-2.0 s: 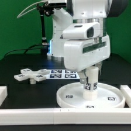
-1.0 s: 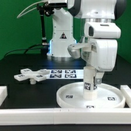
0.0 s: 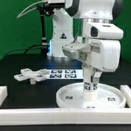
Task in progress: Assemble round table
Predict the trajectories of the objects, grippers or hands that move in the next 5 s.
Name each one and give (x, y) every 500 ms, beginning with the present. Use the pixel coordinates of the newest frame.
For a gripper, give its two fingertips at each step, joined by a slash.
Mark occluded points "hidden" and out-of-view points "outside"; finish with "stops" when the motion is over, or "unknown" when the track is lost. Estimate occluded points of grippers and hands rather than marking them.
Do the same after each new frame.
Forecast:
gripper: (94, 82)/(87, 78) (90, 82)/(90, 78) (88, 82)/(94, 79) (85, 81)/(96, 79) (83, 80)/(97, 80) (83, 80)/(97, 80) (86, 79)/(96, 82) (88, 79)/(95, 82) (88, 78)/(98, 83) (98, 66)/(114, 70) (96, 66)/(112, 69)

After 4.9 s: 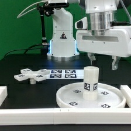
gripper: (96, 66)/(112, 69) (94, 66)/(114, 68) (95, 67)/(116, 67) (67, 67)/(87, 66) (64, 65)/(85, 64) (36, 66)/(56, 64) (32, 66)/(52, 65) (20, 66)/(39, 66) (18, 68)/(37, 67) (19, 70)/(37, 70) (21, 72)/(39, 72)

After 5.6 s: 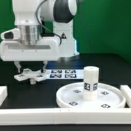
white cross-shaped table base: (32, 76) (33, 76) (33, 76) (33, 76) (36, 74) (43, 70) (49, 67) (62, 60) (72, 54) (78, 52) (86, 55)
gripper: (22, 73)/(40, 73) (23, 74)/(41, 73) (24, 74)/(42, 74) (24, 75)/(42, 75) (24, 75)/(42, 75) (27, 75)/(39, 75) (33, 70)/(46, 70) (59, 59)/(73, 58) (62, 56)/(76, 55) (71, 51)/(86, 50) (77, 52)/(93, 51)

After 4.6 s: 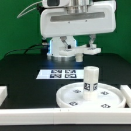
white cross-shaped table base: (80, 52) (88, 56) (90, 58) (91, 60) (91, 62) (90, 66) (90, 66) (90, 66) (90, 66) (91, 66) (92, 66)
gripper: (71, 51)/(86, 50) (78, 54)/(94, 52) (82, 59)/(97, 57) (83, 59)/(99, 57) (82, 60)/(98, 59) (82, 65)/(97, 64) (81, 65)/(97, 64) (81, 65)/(97, 64) (82, 65)/(98, 65) (84, 64)/(97, 66) (88, 64)/(95, 67)

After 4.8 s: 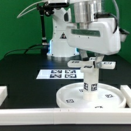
gripper: (87, 64)/(96, 67) (91, 64)/(93, 68) (92, 63)/(91, 68) (94, 57)/(94, 62) (93, 57)/(98, 62) (89, 58)/(106, 60) (86, 58)/(109, 58) (88, 59)/(111, 56) (86, 61)/(104, 56) (86, 62)/(97, 57) (90, 64)/(93, 59)

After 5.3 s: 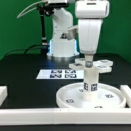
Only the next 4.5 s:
gripper: (89, 66)/(90, 60) (90, 67)/(91, 61) (90, 66)/(93, 61) (89, 67)/(94, 61) (88, 68)/(92, 62) (86, 67)/(90, 63) (85, 67)/(94, 64) (84, 66)/(98, 64) (84, 66)/(99, 65) (85, 65)/(100, 66)

